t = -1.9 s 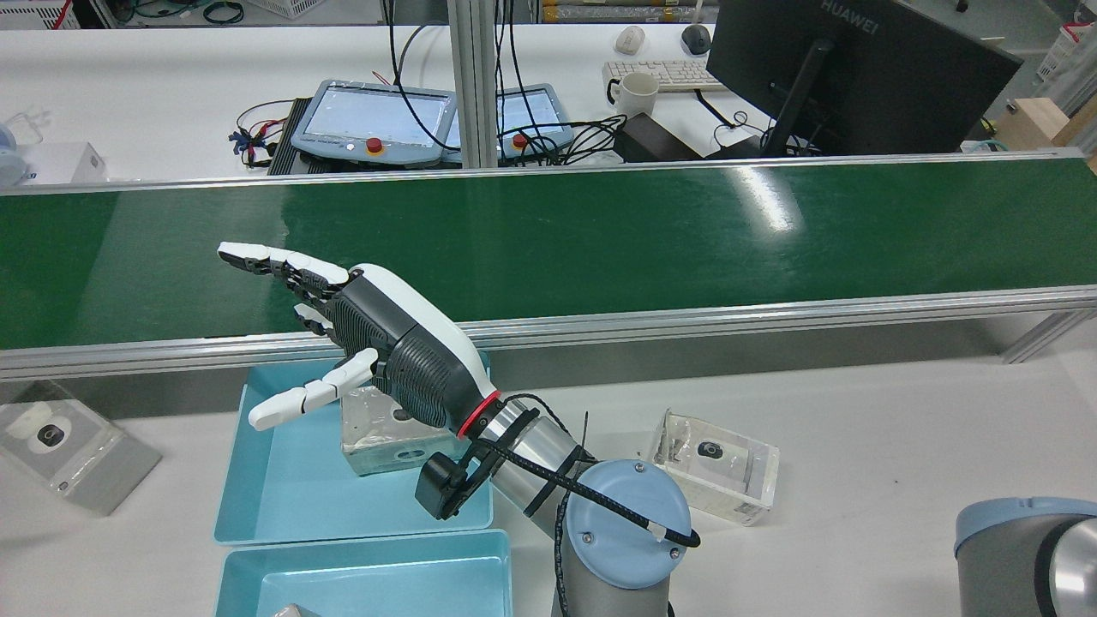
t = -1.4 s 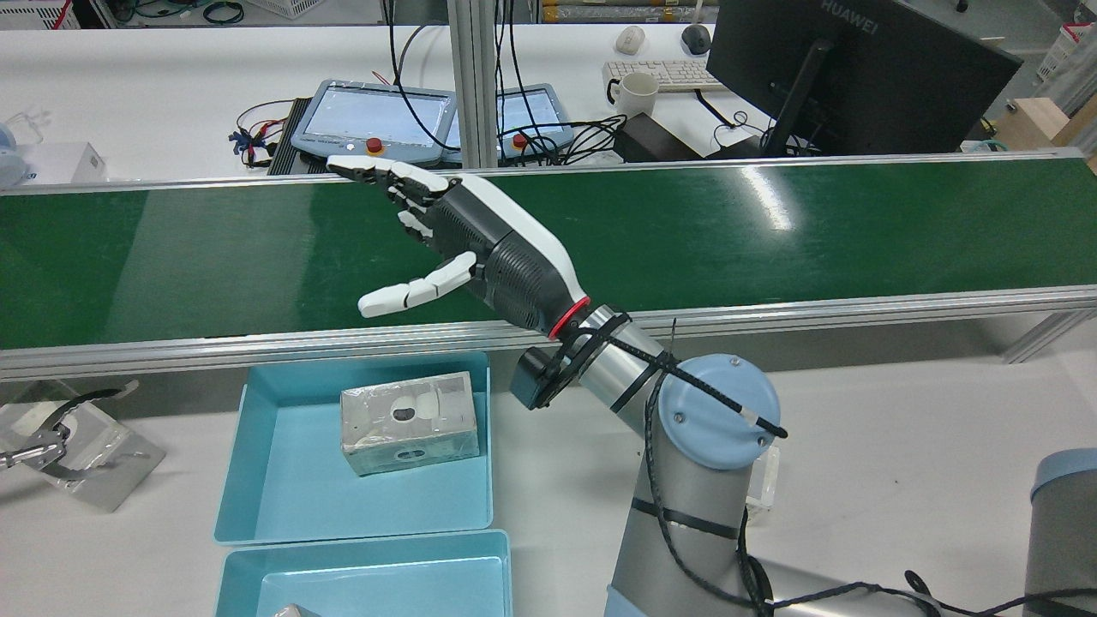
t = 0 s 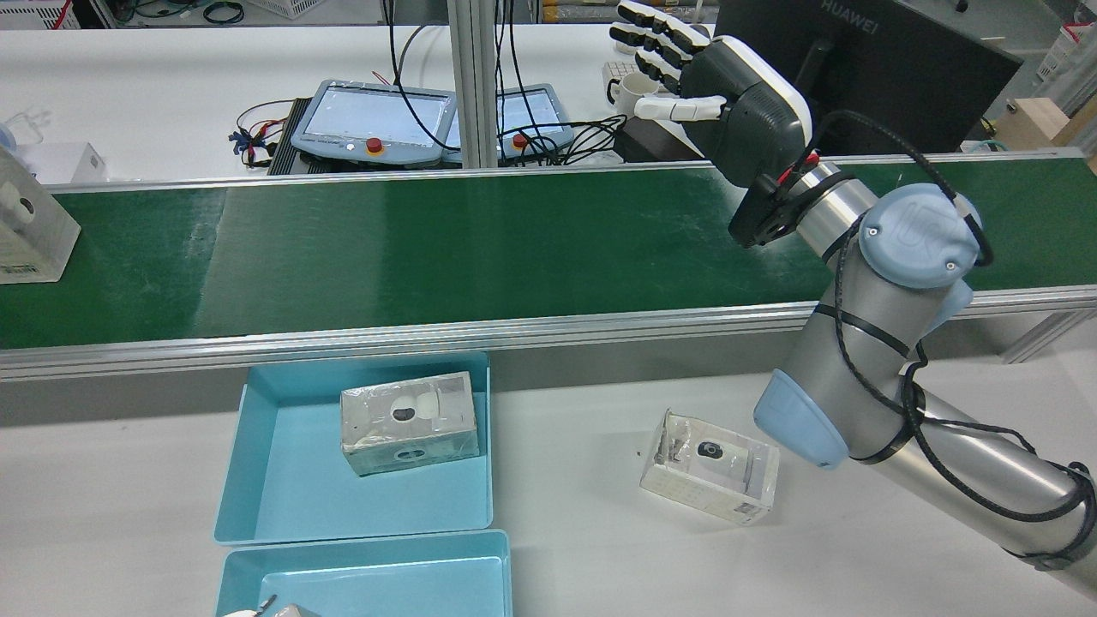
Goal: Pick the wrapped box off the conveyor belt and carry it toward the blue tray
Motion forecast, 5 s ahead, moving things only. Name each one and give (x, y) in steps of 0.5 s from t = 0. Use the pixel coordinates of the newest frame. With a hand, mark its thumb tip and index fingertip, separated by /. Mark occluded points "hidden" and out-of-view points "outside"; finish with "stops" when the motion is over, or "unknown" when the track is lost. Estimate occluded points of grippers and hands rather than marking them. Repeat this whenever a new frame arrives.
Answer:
tall white wrapped box: (3, 206) (31, 206) (58, 204) (86, 202) (115, 201) (147, 200) (179, 198) (212, 196) (245, 195) (276, 195) (306, 192)
white wrapped mouse box: (710, 466) (710, 466) (710, 466) (710, 466) (710, 466) (710, 466) (710, 466) (710, 466) (710, 466) (710, 451) (617, 408)
shiny plastic-wrapped package: (302, 615) (115, 605) hidden hidden hidden hidden hidden hidden hidden hidden hidden
black and white robot hand: (638, 108)/(619, 7) (704, 115)/(687, 12) (701, 106)/(682, 8) (712, 83)/(694, 0) (727, 67)/(713, 0) (727, 73)/(712, 0) (710, 88)/(691, 10) (686, 101)/(661, 29) (672, 108)/(643, 39) stops

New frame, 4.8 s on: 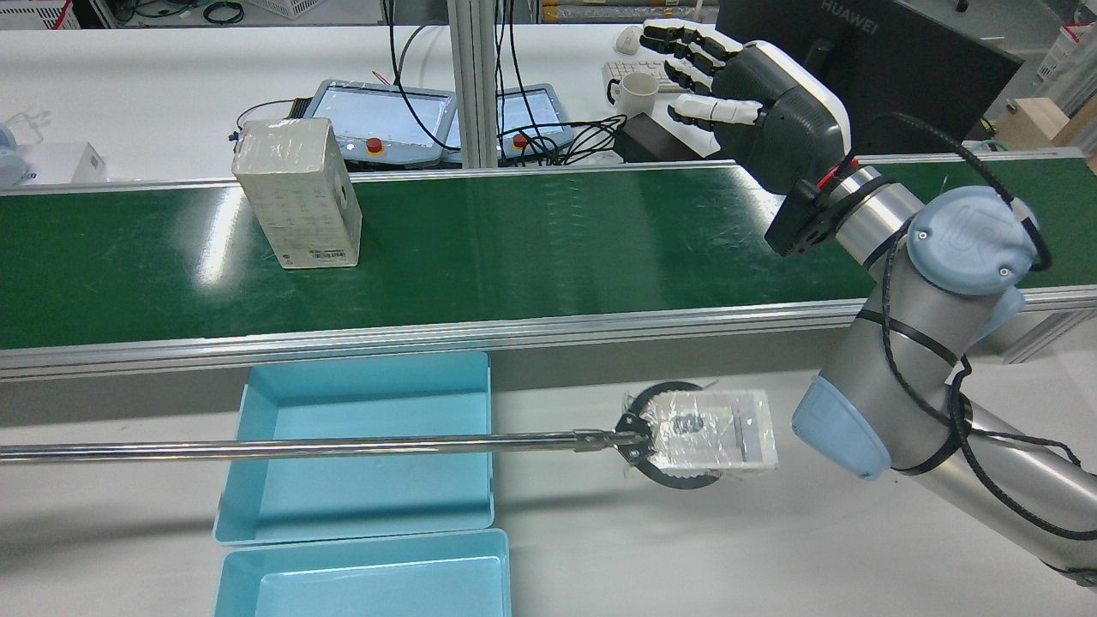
tall white wrapped box: (297, 194) (328, 192) (361, 191) (394, 189) (426, 189) (455, 189) (490, 185) (521, 185) (551, 184) (574, 182) (527, 219)
black and white robot hand: (674, 106)/(644, 31) (668, 117)/(640, 38) (659, 128)/(636, 45) (649, 136)/(628, 51) (634, 147)/(614, 63) (616, 165)/(597, 80) (593, 178)/(579, 87) (578, 175)/(563, 91) (575, 175)/(560, 95) (570, 179)/(554, 110) (525, 201)/(505, 131)

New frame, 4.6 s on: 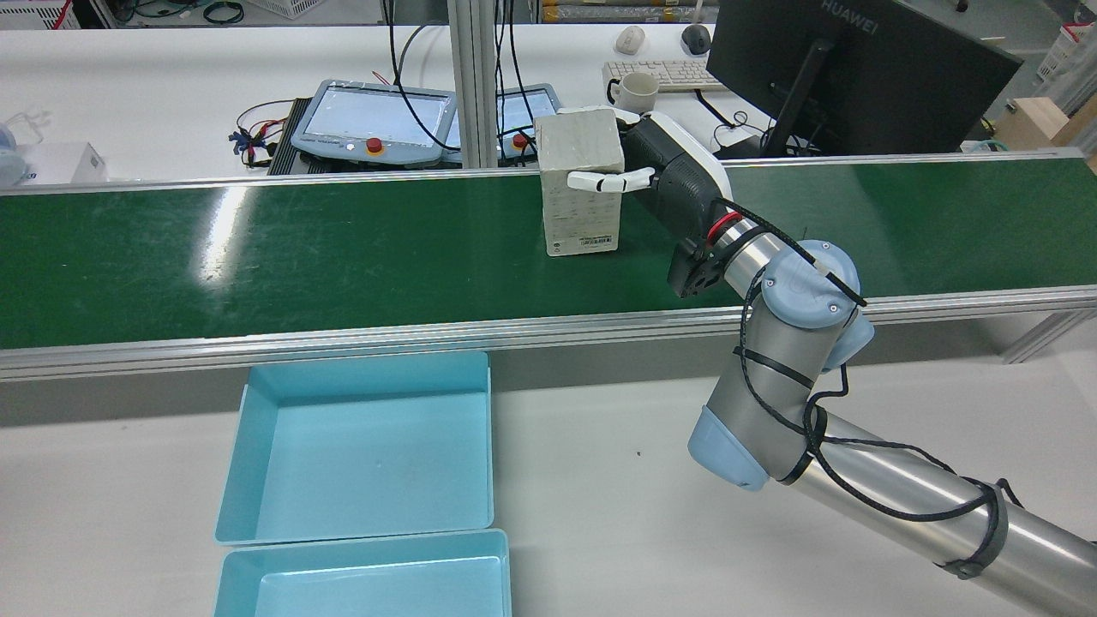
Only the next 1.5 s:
tall white wrapped box: (579, 182) (507, 233) (435, 284) (375, 326)
black and white robot hand: (569, 180)/(552, 115) (508, 209)/(488, 137) (448, 238)/(423, 160) (398, 262)/(370, 178)

